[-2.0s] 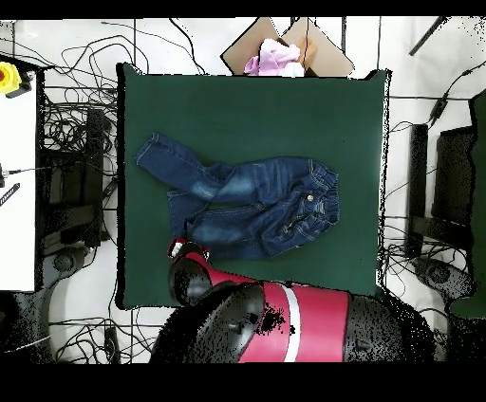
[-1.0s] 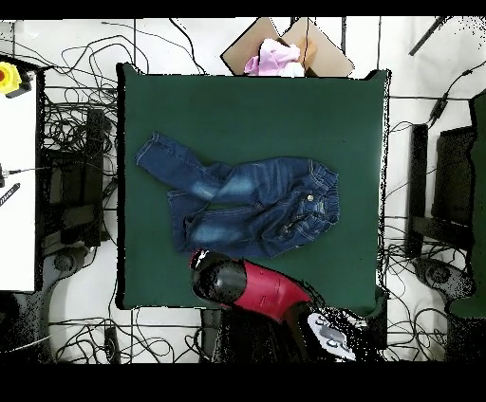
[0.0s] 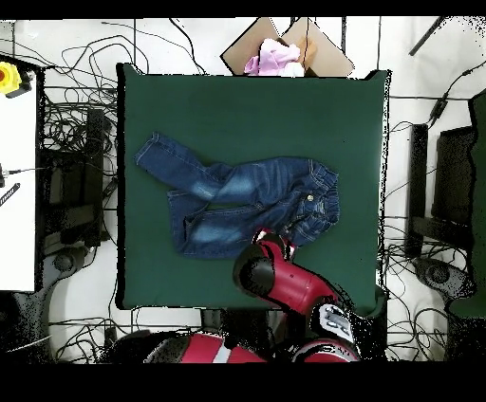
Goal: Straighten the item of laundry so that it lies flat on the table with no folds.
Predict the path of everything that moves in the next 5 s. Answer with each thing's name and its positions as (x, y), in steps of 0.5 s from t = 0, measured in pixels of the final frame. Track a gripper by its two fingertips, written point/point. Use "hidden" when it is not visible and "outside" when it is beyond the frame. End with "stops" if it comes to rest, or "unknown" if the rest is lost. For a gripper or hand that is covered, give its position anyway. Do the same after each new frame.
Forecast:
blue denim jeans: (243, 203) (245, 204) (246, 206) (248, 207) (266, 218) (289, 235) (296, 241) stops
gripper: (274, 231)/(286, 237) (298, 236)/(310, 241) (306, 242)/(318, 247) (314, 245)/(314, 245) (337, 260)/(337, 260) (367, 298)/(367, 298) (354, 298)/(361, 302) (352, 295)/(363, 301) (345, 290)/(357, 297) (334, 274)/(346, 280) (310, 255)/(323, 260)

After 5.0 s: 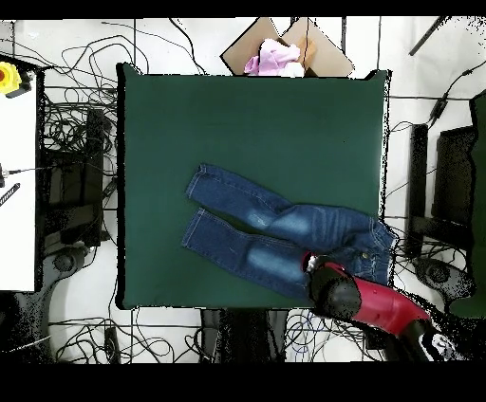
gripper: (310, 255)/(323, 260) (296, 243)/(308, 248) (297, 241)/(310, 245) (300, 241)/(312, 246) (300, 231)/(312, 236) (290, 218)/(301, 224) (279, 209)/(290, 214) (277, 212)/(288, 218) (272, 211)/(284, 217) (272, 194)/(285, 200) (247, 194)/(259, 199)

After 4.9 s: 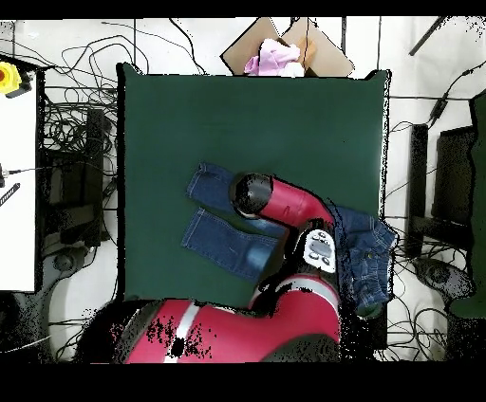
gripper: (254, 193)/(266, 198) (240, 197)/(251, 202) (249, 195)/(261, 200) (249, 195)/(261, 199) (249, 194)/(261, 199) (248, 194)/(259, 199) (240, 186)/(251, 192) (238, 182)/(249, 188) (237, 180)/(247, 187) (235, 179)/(246, 186) (233, 175)/(244, 182)

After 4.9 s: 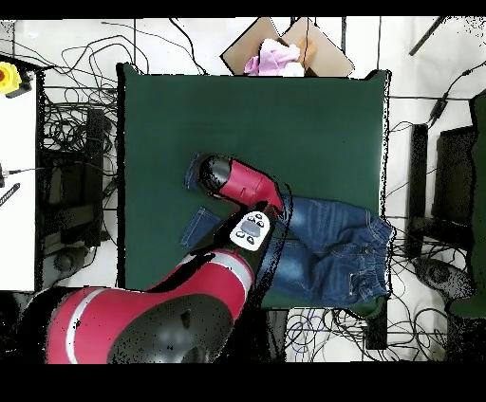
gripper: (233, 176)/(244, 182) (233, 175)/(244, 181) (234, 174)/(245, 181) (266, 178)/(278, 187) (329, 207)/(340, 217) (325, 235)/(337, 244) (273, 254)/(285, 260) (247, 250)/(259, 256) (228, 239)/(240, 245) (215, 231)/(226, 237) (215, 231)/(226, 237)

